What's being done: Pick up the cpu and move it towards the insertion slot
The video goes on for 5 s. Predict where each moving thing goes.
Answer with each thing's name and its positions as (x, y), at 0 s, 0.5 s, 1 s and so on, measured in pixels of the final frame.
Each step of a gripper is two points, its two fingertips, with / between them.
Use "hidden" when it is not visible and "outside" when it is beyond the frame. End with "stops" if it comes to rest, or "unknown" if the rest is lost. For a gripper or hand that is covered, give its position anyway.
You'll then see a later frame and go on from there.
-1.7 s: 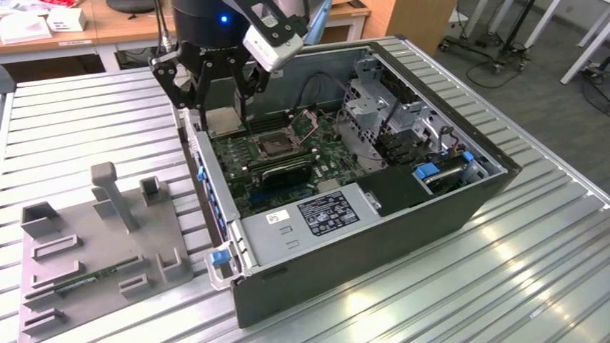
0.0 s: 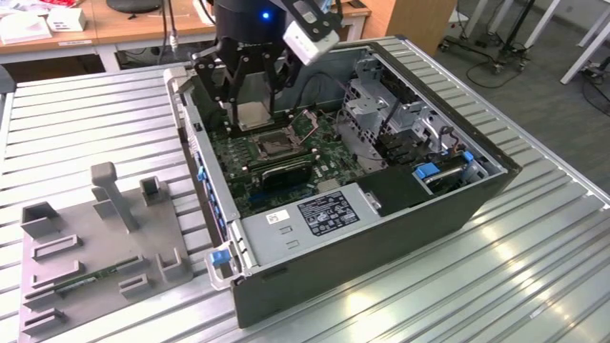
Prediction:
silver square CPU: (254, 115) (262, 113) (271, 111) (280, 109) (289, 107) (296, 106) (302, 104) stops
gripper: (303, 159)/(277, 167) (312, 156)/(286, 164) (319, 154)/(294, 162) (326, 152)/(301, 160) (333, 150)/(309, 158) (339, 148)/(315, 156) (344, 147)/(321, 154) stops

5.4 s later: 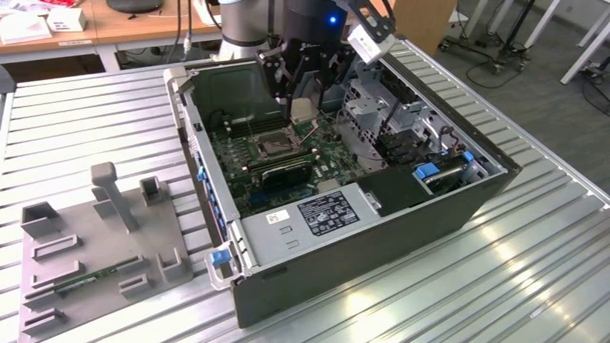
gripper: (344, 151)/(321, 159) (343, 154)/(320, 162) (343, 157)/(320, 165) (343, 157)/(320, 165) (342, 157)/(319, 164) (340, 155)/(318, 163) (339, 153)/(316, 160) (337, 151)/(314, 158) (335, 149)/(312, 156) stops

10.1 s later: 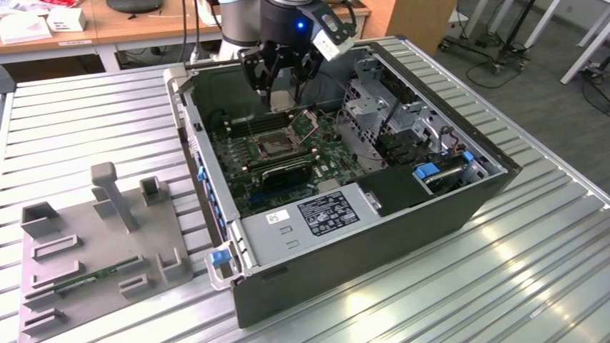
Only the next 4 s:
silver square CPU: (281, 101) (278, 98) (275, 95) stops
gripper: (320, 139)/(298, 145) (316, 135)/(295, 141) (313, 131)/(292, 137) stops

